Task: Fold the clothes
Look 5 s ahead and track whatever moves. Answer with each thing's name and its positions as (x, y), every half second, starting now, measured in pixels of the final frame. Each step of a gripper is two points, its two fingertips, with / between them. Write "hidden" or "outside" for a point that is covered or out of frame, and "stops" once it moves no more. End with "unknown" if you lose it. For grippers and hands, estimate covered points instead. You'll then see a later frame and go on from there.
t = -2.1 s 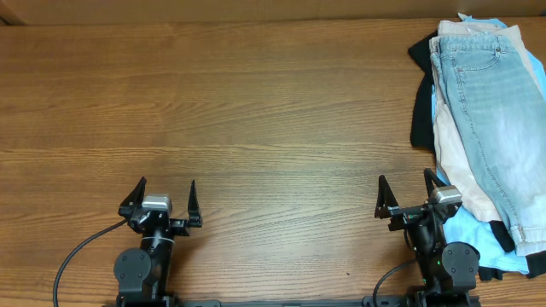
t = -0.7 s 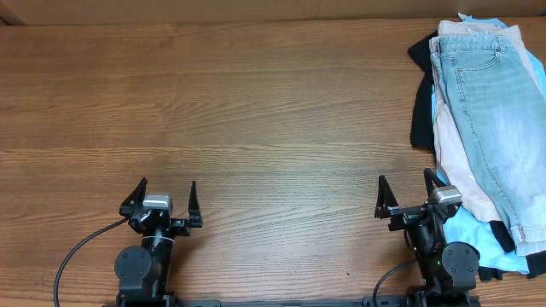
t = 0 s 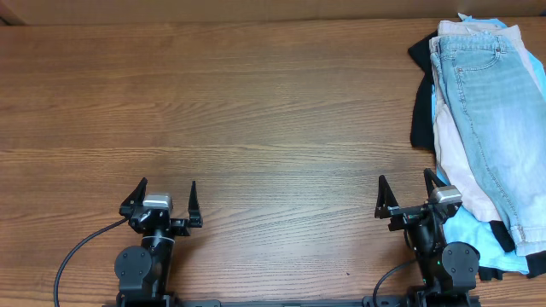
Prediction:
robot's left gripper: (146, 179)/(193, 182) (145, 179)/(192, 182) (146, 178)/(193, 182) (144, 172)/(193, 177) (128, 164)/(181, 167) (130, 106)/(183, 115) (148, 85)/(193, 93) (156, 95)/(198, 101) stops
robot's right gripper: (382, 176)/(425, 170) (382, 176)/(425, 170) (385, 174)/(429, 167) (389, 171)/(434, 164) (402, 157)/(452, 149) (401, 106)/(451, 106) (404, 67)/(451, 73) (446, 92)/(483, 101) (446, 116)/(468, 120) (456, 118)/(468, 120) (454, 116)/(470, 120)

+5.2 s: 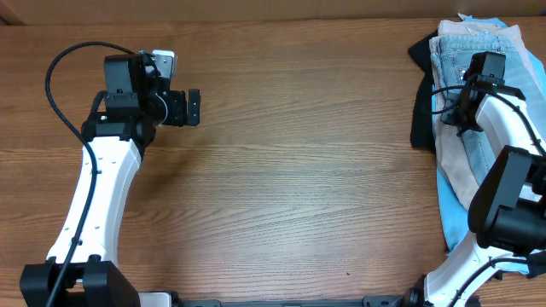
robot's right gripper: (455, 116)/(470, 119) (462, 115)/(463, 115) (458, 116)/(461, 117) (456, 119)/(463, 120) (462, 109)/(468, 110) (451, 109)/(461, 111) (457, 111)/(468, 113) (459, 111)/(468, 113) (456, 115)/(464, 117) (452, 115)/(462, 117) (455, 119)/(456, 119)

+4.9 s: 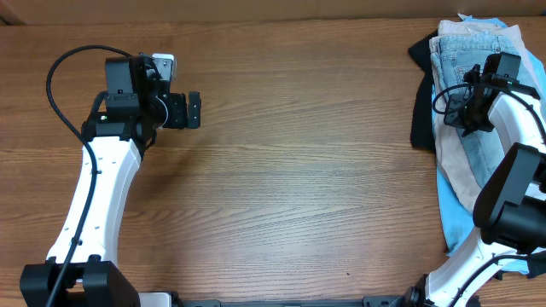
light blue denim shorts: (501, 130) (503, 129) (425, 155) (327, 188) (327, 188) (327, 188) (327, 188) (327, 188) (297, 182) (274, 180) (270, 180)
robot's left gripper: (157, 97)/(199, 103) (157, 95)/(199, 100) (151, 84)/(194, 89) (98, 87)/(143, 84) (126, 84)/(170, 87) (196, 89)/(234, 105) (236, 103)/(267, 125) (214, 117)/(245, 137) (177, 130)/(214, 135) (125, 186)/(162, 171) (158, 80)/(198, 83)
robot's right gripper: (455, 119)/(457, 119) (464, 115)/(464, 115) (392, 114)/(392, 114) (210, 205)/(234, 184) (266, 138)/(301, 132) (321, 116)/(358, 122) (349, 108)/(386, 119) stops

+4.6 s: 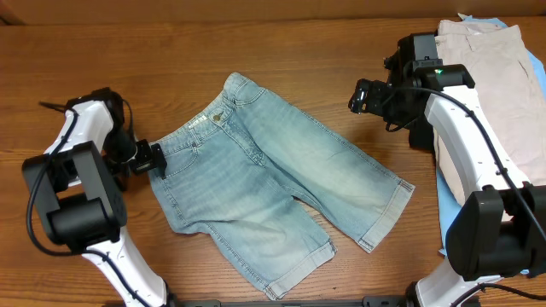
light blue denim shorts: (270, 180) (270, 180) (270, 180) (269, 179) (262, 176) (243, 167) (237, 165) stops
robot's left gripper: (127, 188)/(164, 174) (180, 65)/(218, 74) (224, 74)/(254, 90) (213, 74)/(239, 89) (229, 82)/(230, 82) (148, 75)/(178, 75) (125, 76)/(170, 74) (112, 59)/(162, 55) (97, 67)/(146, 61) stops
robot's right gripper: (351, 105)/(387, 116) (351, 108)/(388, 119) (351, 110)/(388, 122) (351, 110)/(388, 121) (351, 111)/(388, 122) (351, 108)/(388, 119) (336, 129)/(368, 136) (290, 188)/(323, 184) (303, 218)/(326, 214) (323, 210)/(329, 210) (311, 220)/(330, 216)

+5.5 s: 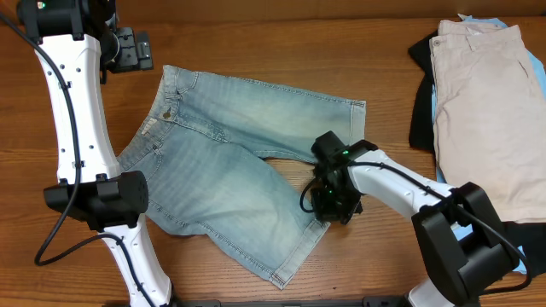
light blue denim shorts: (237, 165) (237, 165) (237, 165) (238, 165) (251, 157) (258, 152) stops
robot's left gripper: (96, 68)/(146, 63) (96, 69)/(146, 64) (96, 69)/(146, 64) (97, 69)/(147, 64) (98, 69)/(148, 64) (94, 63)/(146, 55) (93, 161)/(137, 130) (132, 200)/(155, 168) (141, 199)/(154, 177) (146, 196)/(150, 188) (148, 194)/(148, 193)
robot's right gripper: (325, 217)/(325, 217) (347, 180)/(355, 182) (309, 215)/(329, 212) (324, 223)/(325, 223) (355, 171)/(360, 172) (359, 120)/(398, 132) (367, 152)/(409, 170) (360, 172)/(397, 188) (358, 187)/(389, 202) (337, 202)/(369, 215) (337, 227)/(358, 238)

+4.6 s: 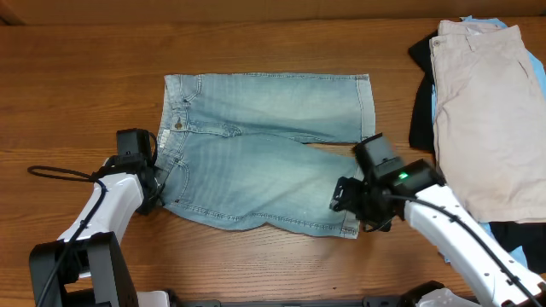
light blue denim shorts: (258, 153) (258, 153) (258, 153) (258, 156) (258, 138) (257, 132) (253, 134) stops
robot's left gripper: (147, 193)/(149, 191) (148, 195)/(149, 193) (148, 196)/(149, 195) (148, 196)/(148, 195) (130, 160)/(131, 159) (126, 153)/(127, 153) (137, 155)/(139, 155) (117, 124)/(140, 107) (108, 134)/(142, 109) (131, 161)/(166, 145) (144, 156)/(174, 146)
robot's right gripper: (332, 205)/(364, 218) (339, 231)/(359, 242) (346, 231)/(353, 235) (347, 233)/(348, 234) (376, 170)/(377, 171) (390, 160)/(391, 161) (375, 139)/(376, 139) (349, 88)/(369, 98) (341, 85)/(376, 98) (342, 112)/(380, 116) (343, 113)/(380, 117)

